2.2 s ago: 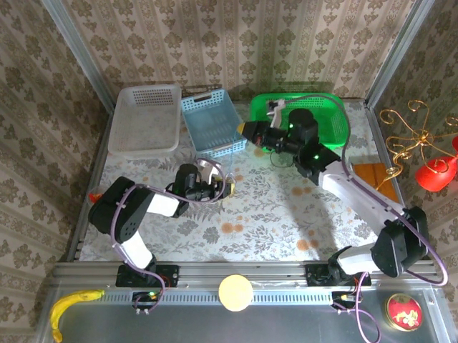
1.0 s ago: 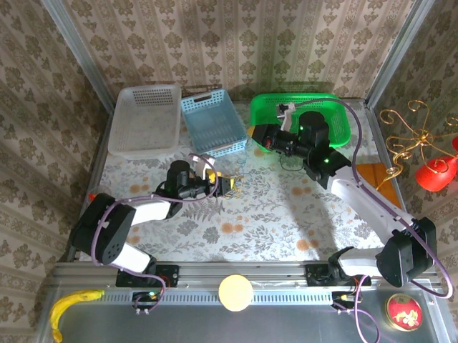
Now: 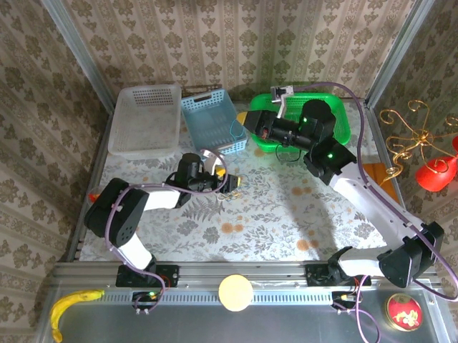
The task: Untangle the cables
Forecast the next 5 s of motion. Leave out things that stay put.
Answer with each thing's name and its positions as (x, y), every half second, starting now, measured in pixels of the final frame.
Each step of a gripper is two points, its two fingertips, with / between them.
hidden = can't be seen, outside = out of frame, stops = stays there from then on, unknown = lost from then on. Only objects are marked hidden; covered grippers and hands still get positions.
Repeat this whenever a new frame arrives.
blue cable: (232, 143) (229, 138) (250, 101) (267, 79) (263, 79) (247, 80) (225, 82) (217, 103) (213, 104) (223, 98) (217, 121)
robot's left gripper: (227, 171)/(239, 178) (233, 171)/(242, 176) (230, 180)/(235, 182) (228, 183)/(235, 186) (222, 169)/(236, 176) (195, 154)/(213, 153) (179, 138)/(199, 133) (174, 137)/(193, 132) (183, 127)/(202, 121) (190, 126)/(208, 120) (181, 127)/(200, 120)
robot's right gripper: (238, 117)/(238, 117) (226, 119)/(226, 119) (271, 50)/(271, 50) (292, 10)/(292, 11) (278, 35)/(278, 35) (258, 28)/(258, 28) (233, 24)/(233, 24) (214, 65)/(214, 66) (215, 60)/(215, 60) (224, 51)/(224, 51) (204, 96)/(206, 97)

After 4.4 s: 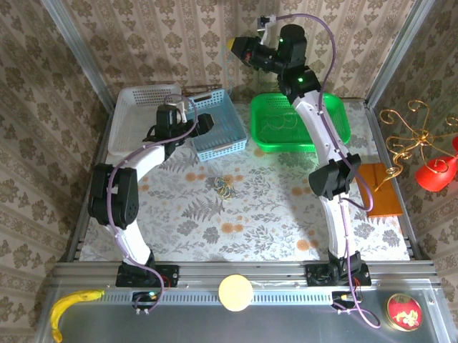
blue cable: (225, 93) (218, 117) (214, 131) stops
robot's left gripper: (192, 125)/(210, 119) (181, 127)/(200, 120) (182, 121)/(201, 115) (193, 122)/(213, 117) (181, 152)/(198, 145) (185, 153)/(192, 143) (187, 159)/(192, 149) (189, 153)/(192, 145) (190, 148)/(190, 148) (187, 157)/(190, 150) (190, 156)/(192, 149)
robot's right gripper: (227, 45)/(227, 45) (209, 85)/(209, 86) (204, 106)/(216, 110) (227, 96)/(240, 99) (226, 139)/(238, 141) (228, 141)/(241, 144) (229, 138)/(243, 141) (231, 135)/(245, 138) stops

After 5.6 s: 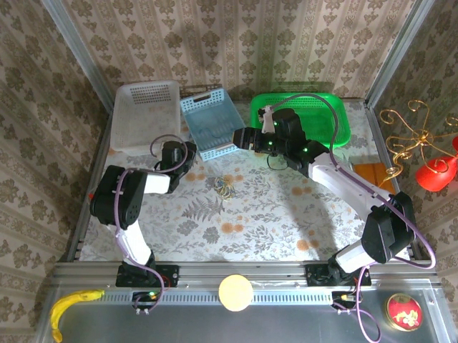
blue cable: (214, 135) (215, 135) (216, 134) (217, 134) (223, 135) hidden hidden hidden (238, 134) (244, 135) (249, 136)
light blue basket: (213, 124) (213, 124) (214, 124) (214, 124) (215, 124) (218, 127) (221, 131) (225, 132) (228, 134) (233, 134) (239, 134)
green basket: (300, 122) (300, 122) (300, 122) (300, 122) (300, 122) (300, 122) (300, 122) (300, 122) (301, 122) (305, 122) (309, 122)
robot's left gripper: (191, 152)/(193, 145) (193, 146)/(193, 146) (196, 132)/(196, 132) (211, 106)/(211, 105) (226, 121)/(244, 115) (248, 138)/(264, 136) (257, 150)/(270, 148) (223, 121)/(238, 117) (197, 136)/(216, 130) (205, 133)/(224, 128) (210, 131)/(228, 127)
robot's right gripper: (234, 137)/(248, 139) (234, 136)/(248, 138) (235, 136)/(248, 138) (239, 137)/(253, 140) (255, 136)/(271, 138) (263, 141)/(282, 143) (264, 144)/(286, 148) (264, 151)/(286, 154) (261, 155)/(284, 156) (267, 154)/(291, 154) (268, 157)/(292, 157)

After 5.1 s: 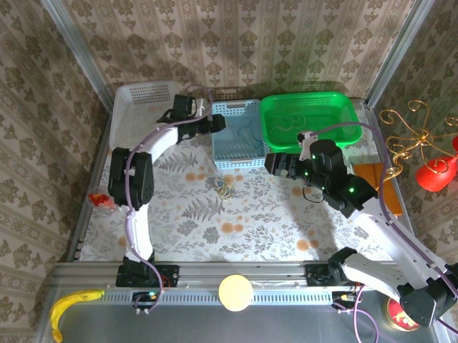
tangled yellow and blue cables: (224, 187) (224, 187) (224, 187) (224, 187) (224, 188) (226, 189) (232, 190) (243, 193) (244, 171) (238, 158) (235, 164)
white cable: (225, 189) (225, 189) (225, 189) (225, 189) (225, 190) (226, 190) (232, 192) (243, 195) (244, 173) (238, 160) (235, 166)
translucent white basket: (146, 117) (146, 117) (149, 119) (166, 127) stops
robot's left gripper: (205, 128)/(223, 124) (163, 112)/(183, 106) (182, 135)/(201, 132) (197, 143)/(216, 141) (182, 142)/(201, 137) (178, 151)/(196, 143) (190, 163)/(207, 157) (205, 183)/(219, 177) (213, 176)/(220, 166) (216, 162)/(220, 153) (220, 160)/(222, 150)
robot's right gripper: (268, 157)/(292, 158) (266, 158)/(290, 159) (254, 172)/(272, 172) (239, 192)/(255, 189) (223, 187)/(235, 185) (227, 188)/(227, 188) (237, 190)/(237, 190) (249, 193)/(249, 193) (252, 174)/(252, 174) (247, 159)/(247, 160) (241, 166)/(241, 166)

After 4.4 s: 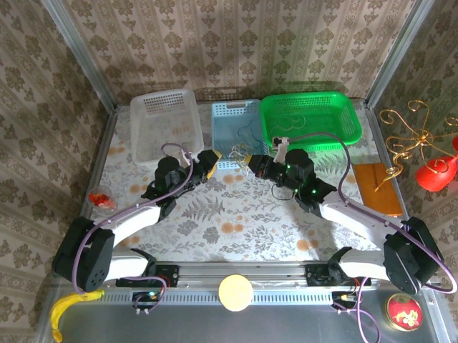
tangled yellow and blue cables: (239, 156) (235, 163) (235, 165) (234, 166) (235, 169) (236, 171) (241, 170) (240, 167) (238, 167) stops
white cable: (239, 159) (235, 165) (235, 167) (234, 168) (235, 172) (236, 173) (241, 172) (240, 169) (238, 169) stops
robot's left gripper: (216, 164)/(220, 154) (219, 159)/(221, 150) (224, 168)/(226, 158) (225, 167)/(227, 158) (225, 163)/(226, 158) (226, 166)/(228, 162) (226, 168)/(228, 161) (232, 168)/(231, 159) (230, 165)/(229, 157) stops
robot's right gripper: (248, 159)/(248, 159) (242, 166)/(242, 166) (241, 166)/(241, 166) (240, 167)/(240, 167) (240, 171)/(241, 171) (242, 172)/(242, 172) (247, 172)/(247, 172) (247, 166)/(247, 166) (243, 169)/(244, 169) (244, 173)/(244, 173) (244, 173)/(244, 173)

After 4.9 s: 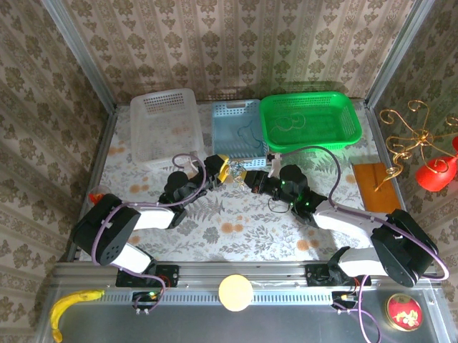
tangled yellow and blue cables: (238, 171) (238, 165) (236, 165) (234, 171) (235, 173) (236, 172) (236, 177) (234, 190) (232, 194) (235, 191) (235, 190)
robot's left gripper: (228, 165)/(228, 157) (225, 168)/(225, 159) (230, 166)/(229, 157) (228, 164)/(227, 155) (227, 162)/(226, 155) (226, 162)/(226, 159) (225, 161)/(225, 161) (224, 155)/(224, 155) (229, 155)/(229, 155) (233, 144)/(233, 144) (237, 145)/(237, 145)
robot's right gripper: (243, 174)/(243, 174) (247, 164)/(247, 164) (243, 165)/(243, 165) (239, 175)/(240, 175) (240, 176)/(241, 176) (242, 174)/(242, 174) (243, 175)/(243, 175) (245, 187)/(247, 187) (246, 183)/(257, 185) (249, 139)/(260, 140) (245, 152)/(254, 151)

